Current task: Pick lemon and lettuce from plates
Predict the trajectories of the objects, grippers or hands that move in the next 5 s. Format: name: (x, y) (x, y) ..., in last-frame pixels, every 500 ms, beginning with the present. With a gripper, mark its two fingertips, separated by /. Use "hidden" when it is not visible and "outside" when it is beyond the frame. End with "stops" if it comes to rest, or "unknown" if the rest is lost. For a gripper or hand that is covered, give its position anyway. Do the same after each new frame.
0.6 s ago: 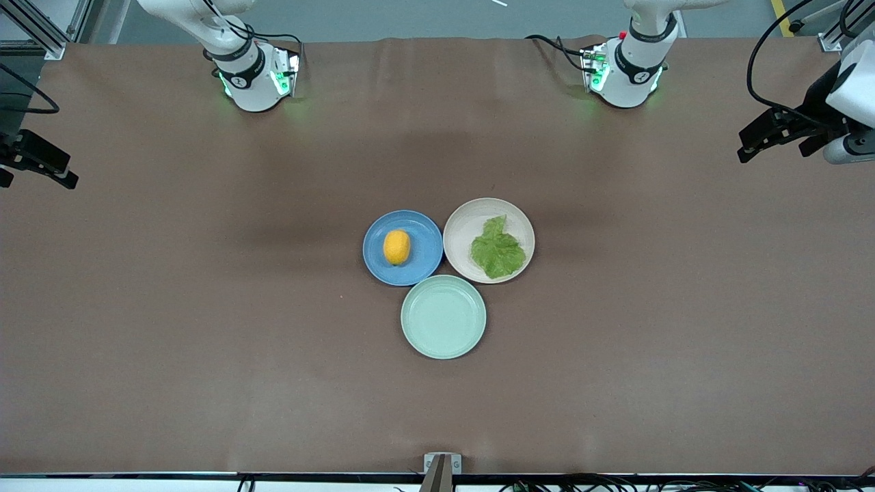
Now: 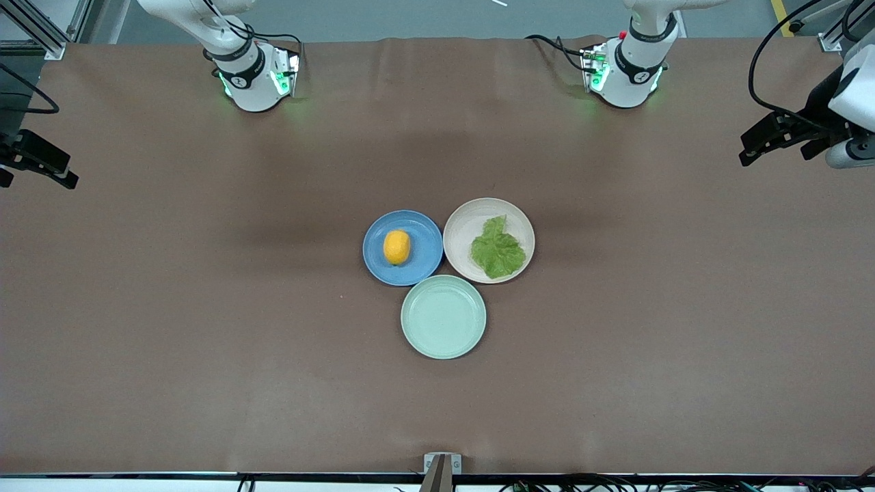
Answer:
yellow lemon: (396, 247) (396, 247) (396, 247) (396, 247) (396, 247) (396, 247) (396, 247) (396, 247) (368, 252) (284, 264) (199, 277)
green lettuce leaf: (498, 250) (498, 250) (498, 250) (498, 250) (498, 250) (498, 250) (498, 250) (498, 250) (501, 252) (511, 259) (521, 266)
robot's left gripper: (744, 162)/(800, 156) (700, 191)/(751, 183) (627, 236)/(666, 217) (566, 255)/(588, 224) (547, 259)/(554, 224) (517, 249)/(515, 217) (507, 255)/(501, 228) (505, 252)/(499, 227) (506, 251)/(501, 230) (507, 249)/(507, 247) (514, 263)/(514, 261)
robot's right gripper: (14, 182)/(73, 184) (15, 183)/(75, 184) (127, 197)/(184, 186) (232, 212)/(282, 195) (344, 233)/(386, 226) (367, 241)/(405, 238) (379, 245)/(415, 242) (385, 248)/(409, 246) (368, 244)/(393, 243) (201, 245)/(230, 244) (134, 276)/(158, 273)

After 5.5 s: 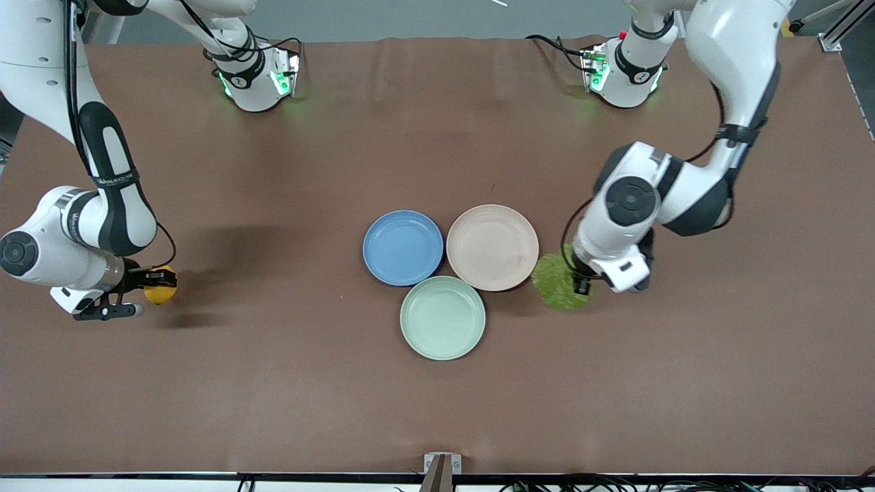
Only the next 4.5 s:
green lettuce leaf: (561, 279) (629, 286) (649, 284) stops
robot's left gripper: (576, 277)/(576, 275) (649, 286)/(650, 284) (664, 286)/(666, 281) (670, 309)/(684, 280) (701, 297)/(732, 266) (748, 240)/(802, 219) (747, 197)/(801, 185) (735, 179)/(790, 169) (740, 171)/(797, 163) (747, 168)/(804, 160)
robot's right gripper: (149, 285)/(172, 283) (153, 287)/(176, 285) (125, 290)/(163, 287) (104, 238)/(149, 235) (69, 198)/(121, 195) (24, 189)/(80, 189) (19, 176)/(75, 176) stops

